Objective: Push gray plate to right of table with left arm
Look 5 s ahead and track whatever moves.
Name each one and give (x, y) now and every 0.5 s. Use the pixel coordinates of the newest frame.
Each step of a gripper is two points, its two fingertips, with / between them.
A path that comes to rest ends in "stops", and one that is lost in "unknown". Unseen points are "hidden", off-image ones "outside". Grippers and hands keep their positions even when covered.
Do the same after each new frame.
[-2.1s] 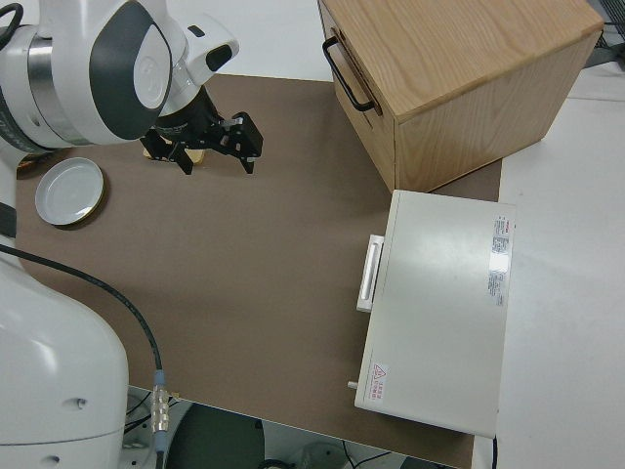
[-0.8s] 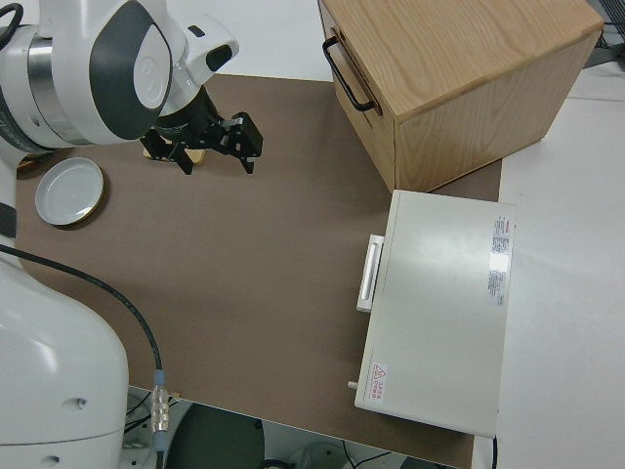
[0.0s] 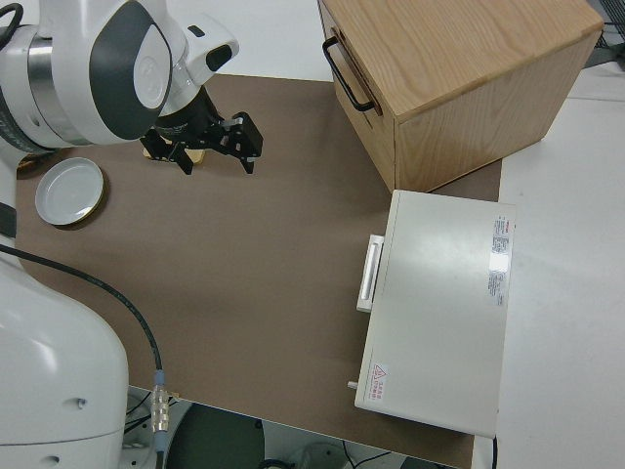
gray plate: (69, 191) (69, 191) (69, 191) (69, 191) (69, 191) (69, 191) (70, 191) (73, 191) (78, 193) (83, 194) (97, 200)
left gripper: outside outside outside outside outside (55, 202)/(29, 217) (51, 205)/(41, 213) (52, 208)/(49, 212) (56, 209)/(54, 213) (61, 211)/(59, 214) (74, 217)/(72, 220)

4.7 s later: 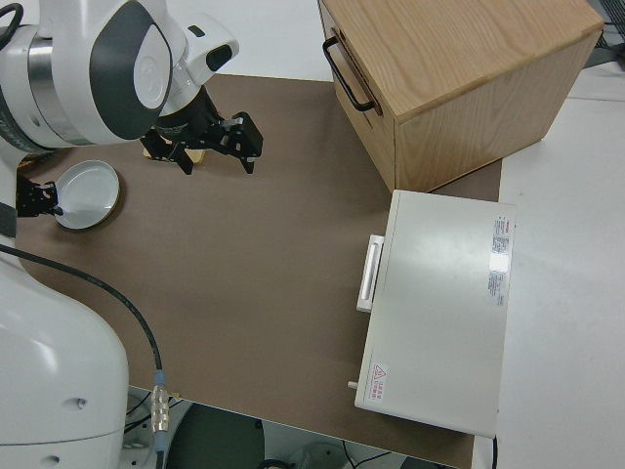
gray plate: (85, 194) (103, 202) (122, 210) (142, 215) (167, 218) (194, 221) (217, 231) (240, 241) (260, 250) stops
left gripper: (62, 211)/(61, 214) (80, 219)/(78, 223) (97, 228)/(95, 232) (117, 234)/(115, 237) (143, 239)/(141, 242) (171, 243)/(169, 246) (193, 252)/(191, 255) (215, 262)/(213, 265) (232, 269)/(229, 272) (224, 253)/(207, 263) (216, 238)/(185, 254)

